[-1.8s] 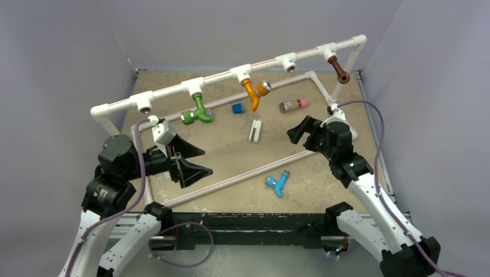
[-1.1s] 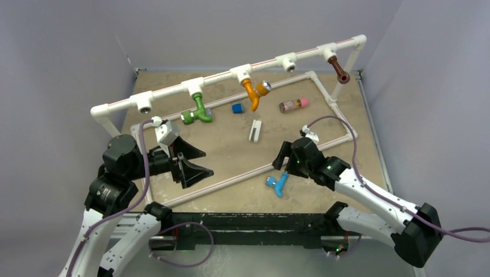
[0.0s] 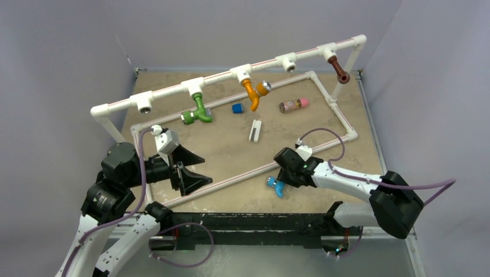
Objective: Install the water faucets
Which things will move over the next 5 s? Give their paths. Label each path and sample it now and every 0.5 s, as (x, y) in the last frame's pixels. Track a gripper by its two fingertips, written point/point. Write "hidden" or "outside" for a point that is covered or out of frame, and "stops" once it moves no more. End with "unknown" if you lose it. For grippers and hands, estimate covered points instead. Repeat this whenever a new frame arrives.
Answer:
blue faucet: (278, 184) (276, 183) (266, 175) (251, 178) (237, 198) (231, 205) (229, 206) (229, 207) (229, 208) (230, 208) (235, 196)
robot's left gripper: (205, 160)/(212, 177) (206, 161)/(213, 176) (207, 162)/(214, 176) (208, 168)/(215, 179) (212, 182)/(218, 189) (216, 191)/(220, 194) (217, 193)/(220, 195) (218, 195)/(219, 196) (218, 196)/(219, 197) (220, 195)/(220, 195) (222, 186)/(223, 186)
robot's right gripper: (281, 179)/(289, 182) (283, 179)/(284, 179) (267, 166)/(268, 166) (247, 169)/(248, 167) (228, 197)/(227, 195) (223, 200)/(222, 198) (220, 201)/(220, 200) (220, 204)/(220, 200) (224, 209)/(223, 194) (241, 201)/(240, 181) (250, 201)/(251, 177)

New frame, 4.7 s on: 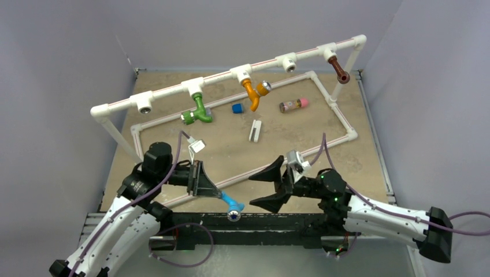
blue faucet: (232, 206) (236, 192) (235, 182) (235, 182) (235, 182) (235, 181) (241, 163) (268, 133) (286, 110) (291, 101) (297, 94)
robot's left gripper: (221, 193)/(222, 194) (221, 183)/(222, 182) (219, 174)/(219, 173) (219, 173)/(219, 173) (219, 174)/(219, 173) (219, 176)/(218, 171) (213, 168)/(216, 168) (223, 142)/(224, 148) (227, 76)/(227, 77) (215, 42)/(215, 42) (212, 50)/(212, 50)
robot's right gripper: (250, 203)/(248, 181) (246, 202)/(247, 178) (237, 198)/(240, 174) (232, 192)/(238, 170) (234, 183)/(235, 181) (234, 185)/(235, 180) (241, 170)/(243, 165) (263, 145)/(267, 142) (284, 116)/(289, 115) (287, 108)/(292, 108) (296, 101)/(301, 100)

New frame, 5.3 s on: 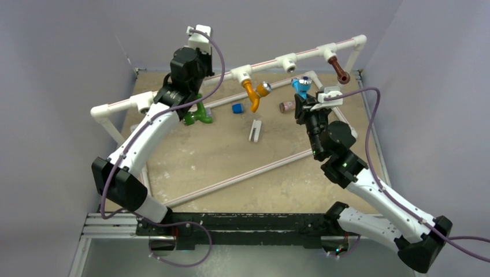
blue faucet: (302, 87) (299, 85) (300, 80) (299, 80) (297, 79) (297, 77) (298, 78) (300, 81) (305, 80) (302, 79) (296, 80)
robot's right gripper: (298, 94)/(302, 94) (297, 88)/(302, 87) (298, 85)/(302, 83) (295, 86)/(299, 84) (294, 86)/(298, 84) (293, 84)/(297, 82) (293, 82)/(295, 83) (291, 85)/(291, 87) (296, 87)/(298, 88) (301, 88)/(305, 87) (299, 90)/(303, 87)

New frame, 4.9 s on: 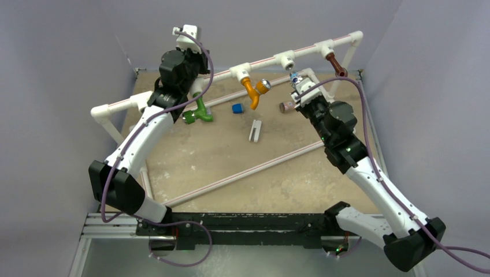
robot's right gripper: (300, 91)/(304, 88) (300, 84)/(304, 81) (298, 83)/(302, 80) (295, 82)/(300, 80) (292, 82)/(297, 81) (292, 83)/(295, 84) (294, 83)/(295, 85) (296, 82)/(297, 84) (297, 87)/(300, 88) (296, 84)/(301, 82) (295, 81)/(299, 80)

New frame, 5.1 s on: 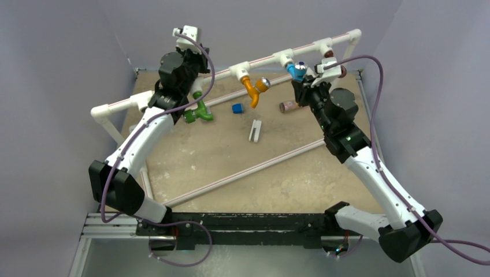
blue faucet: (297, 72) (298, 69) (299, 71) (300, 76) (300, 76) (299, 78) (299, 78) (299, 80) (300, 83) (306, 80) (309, 80)
robot's right gripper: (295, 80)/(299, 80) (296, 77)/(300, 77) (295, 79)/(297, 81) (295, 80)/(295, 82) (295, 79)/(294, 82) (294, 79)/(293, 83) (295, 79)/(293, 82) (295, 80)/(293, 83) (294, 87)/(293, 90) (299, 84)/(301, 85) (310, 86)/(315, 84)

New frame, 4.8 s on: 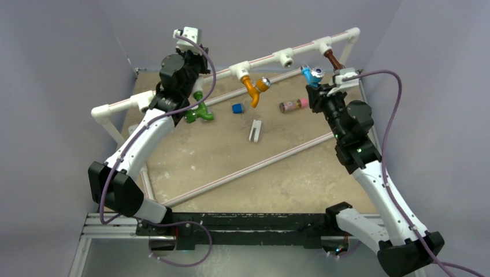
blue faucet: (312, 77) (305, 84) (301, 86) (298, 84) (294, 82) (290, 79) (289, 77) (288, 76) (290, 74) (292, 72) (293, 72)
robot's right gripper: (309, 85)/(314, 85) (304, 90)/(307, 86) (306, 91)/(308, 88) (305, 85)/(306, 83) (301, 83)/(301, 81) (296, 80)/(296, 78) (295, 78)/(295, 75) stops

